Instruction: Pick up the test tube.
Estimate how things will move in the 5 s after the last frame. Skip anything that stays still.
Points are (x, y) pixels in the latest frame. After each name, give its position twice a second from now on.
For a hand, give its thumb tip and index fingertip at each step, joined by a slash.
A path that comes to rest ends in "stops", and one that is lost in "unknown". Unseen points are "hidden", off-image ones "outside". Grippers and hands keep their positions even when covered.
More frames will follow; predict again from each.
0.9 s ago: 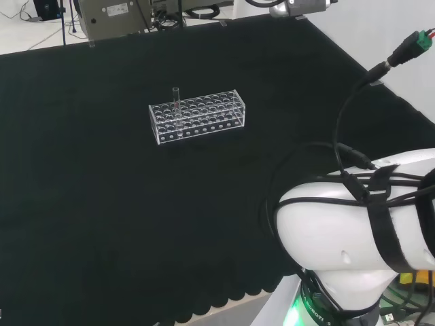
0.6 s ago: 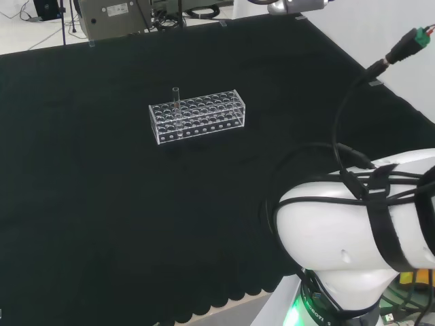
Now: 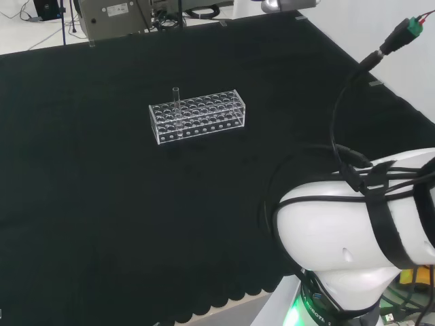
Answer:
white robot hand with black fingertips: outside (186, 9)/(204, 1) (167, 19)/(187, 8) (159, 29)/(178, 15) (157, 45)/(175, 29) (161, 65)/(177, 48) (169, 80)/(185, 63) (171, 93)/(185, 76) (170, 101)/(183, 84) (169, 107)/(179, 89) (170, 105)/(175, 92)

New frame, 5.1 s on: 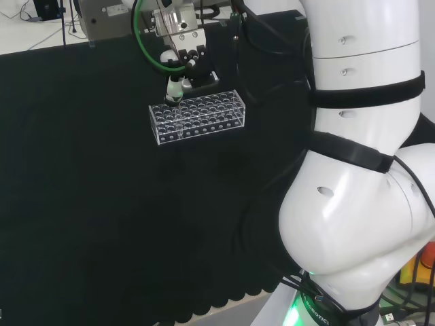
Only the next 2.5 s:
clear glass test tube: (177, 113) (176, 111) (175, 108) (175, 100) (176, 87) (177, 77)
white robot hand with black fingertips: (170, 104)/(175, 92) (168, 100)/(173, 90) (168, 98)/(172, 88) (169, 91)/(174, 81) (170, 78)/(174, 68) (171, 67)/(175, 58)

